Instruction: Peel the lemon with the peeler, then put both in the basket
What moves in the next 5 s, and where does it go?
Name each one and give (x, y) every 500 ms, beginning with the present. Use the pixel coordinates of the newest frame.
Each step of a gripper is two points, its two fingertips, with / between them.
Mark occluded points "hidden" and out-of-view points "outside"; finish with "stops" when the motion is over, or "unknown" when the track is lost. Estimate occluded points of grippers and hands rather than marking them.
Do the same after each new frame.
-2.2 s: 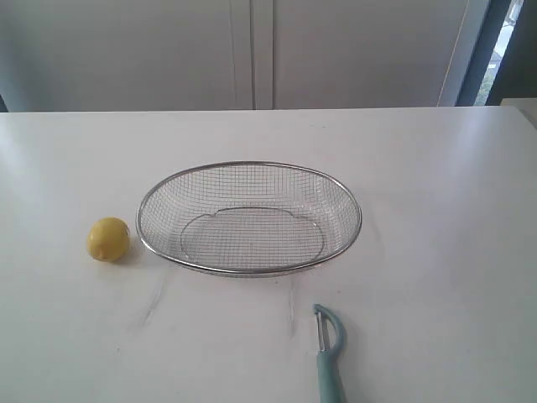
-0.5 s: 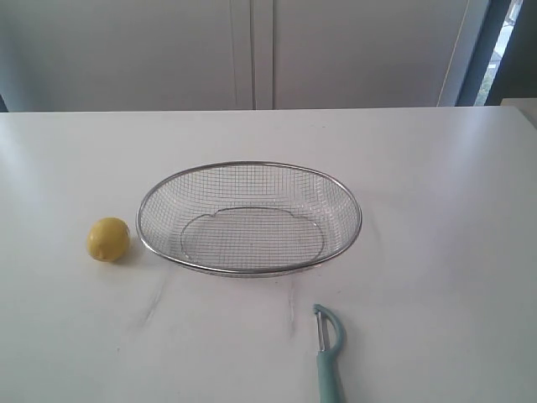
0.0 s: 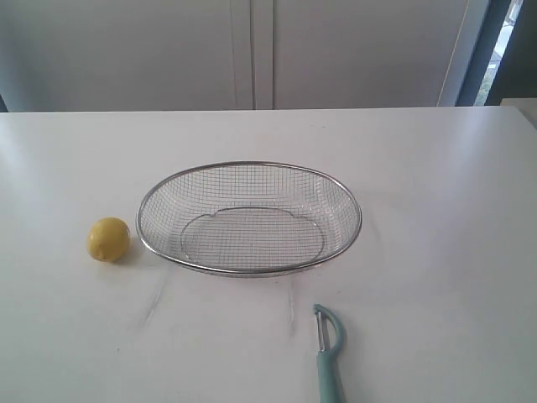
robot's right gripper: outside outside outside outside outside (530, 240)/(530, 240) (450, 276)/(450, 276) (383, 304)/(383, 304) (331, 337)/(331, 337) (325, 360)/(325, 360) (312, 354)/(344, 354)

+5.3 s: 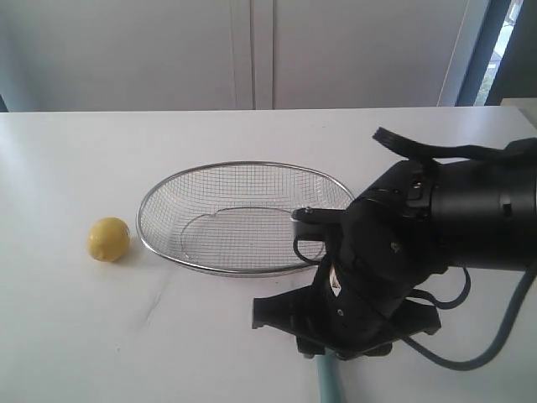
teal peeler: (330, 359) (328, 359) (326, 359) (341, 341) (361, 317) (386, 285) (411, 257) (429, 251) (417, 248) (412, 246) (410, 246)
robot's right gripper: (305, 350)/(344, 351) (309, 381)/(346, 381) (308, 389)/(331, 388) (317, 366)/(341, 364) (347, 338)/(372, 332) (355, 315)/(378, 306) (400, 267)/(423, 262) (413, 267)/(436, 263) (403, 260)/(425, 256) (395, 258)/(418, 256) (392, 257)/(415, 255)

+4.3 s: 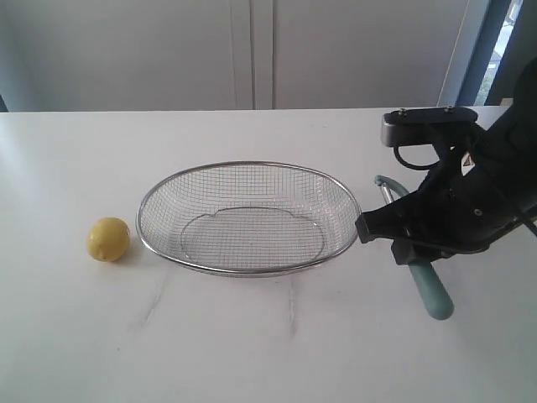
teal peeler: (413, 246) (410, 245) (410, 247) (410, 247) (407, 245) (404, 241) (402, 234) stops
robot's left gripper: outside outside outside outside outside outside outside (55, 229)/(58, 228) (88, 215)/(99, 214) (72, 215)/(123, 213) (79, 235)/(129, 234)
robot's right gripper: (397, 259)/(419, 256) (393, 259)/(416, 256) (393, 260)/(415, 258) (393, 260)/(415, 258) (391, 257)/(413, 255) (388, 254)/(410, 253) (386, 251)/(409, 250) (382, 243)/(404, 242) stops

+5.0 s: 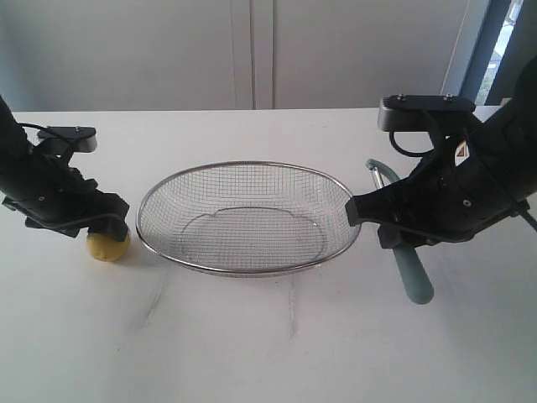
yellow lemon: (108, 239) (105, 238) (103, 236) (99, 233) (92, 226) (86, 224) (77, 215) (59, 200) (53, 191) (44, 168) (32, 143)
robot's left gripper: (79, 235)/(129, 234) (85, 240)/(134, 237) (87, 242)/(135, 240) (89, 246)/(132, 245) (83, 236)/(126, 236) (80, 232)/(123, 234) (71, 232)/(115, 234) (50, 207)/(97, 209) (44, 197)/(91, 199) (33, 177)/(82, 181) (10, 146)/(62, 151)

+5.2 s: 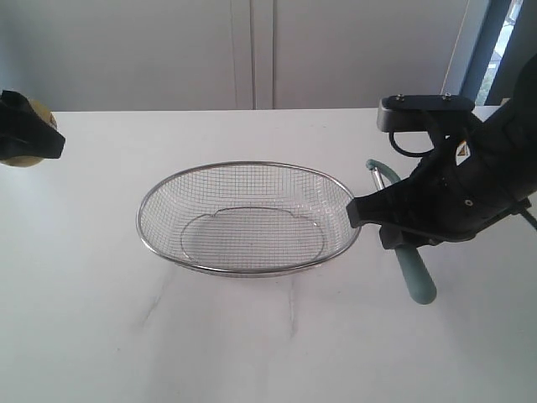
yellow lemon: (26, 133) (29, 163) (68, 137) (98, 141) (148, 161) (194, 180) (218, 180) (219, 183) (222, 183) stops
teal peeler: (401, 230) (401, 230) (401, 230) (398, 225) (396, 220) (394, 215) (394, 215) (392, 223) (371, 243) (333, 250) (317, 253)
robot's left gripper: (7, 142)/(59, 145) (15, 168)/(64, 174) (63, 139)/(104, 142) (94, 148)/(130, 150) (144, 160)/(175, 165) (194, 185)/(227, 194) (221, 188)/(252, 193) (221, 187)/(253, 192) (223, 187)/(255, 192) (225, 189)/(256, 193) (229, 191)/(259, 196)
robot's right gripper: (383, 243)/(405, 241) (383, 243)/(405, 241) (383, 243)/(405, 241) (381, 239)/(403, 238) (380, 236)/(401, 234) (376, 228)/(398, 226) (376, 227)/(397, 225) (379, 234)/(400, 233) (357, 255)/(378, 252) (316, 264)/(335, 262) (300, 263)/(318, 261)

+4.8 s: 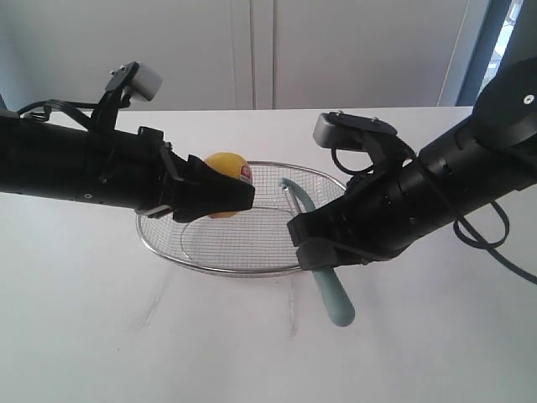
yellow lemon: (224, 185) (227, 186) (227, 186) (227, 185) (229, 184) (233, 184) (236, 184) stops
teal peeler: (317, 250) (316, 256) (312, 254) (308, 252) (306, 254) (305, 259) (299, 260) (289, 256) (292, 245) stops
robot's left gripper: (227, 190)/(258, 195) (229, 192)/(259, 196) (230, 192)/(259, 197) (230, 190)/(260, 194) (230, 190)/(260, 194) (238, 188)/(264, 200) (246, 183)/(265, 212) stops
robot's right gripper: (301, 262)/(319, 260) (300, 268)/(318, 266) (295, 266)/(313, 264) (290, 264)/(308, 262) (290, 263)/(308, 262) (289, 273)/(307, 271) (289, 276)/(307, 272) (266, 269)/(283, 267) (266, 260)/(284, 259) (281, 244)/(300, 242) (284, 234)/(303, 233)

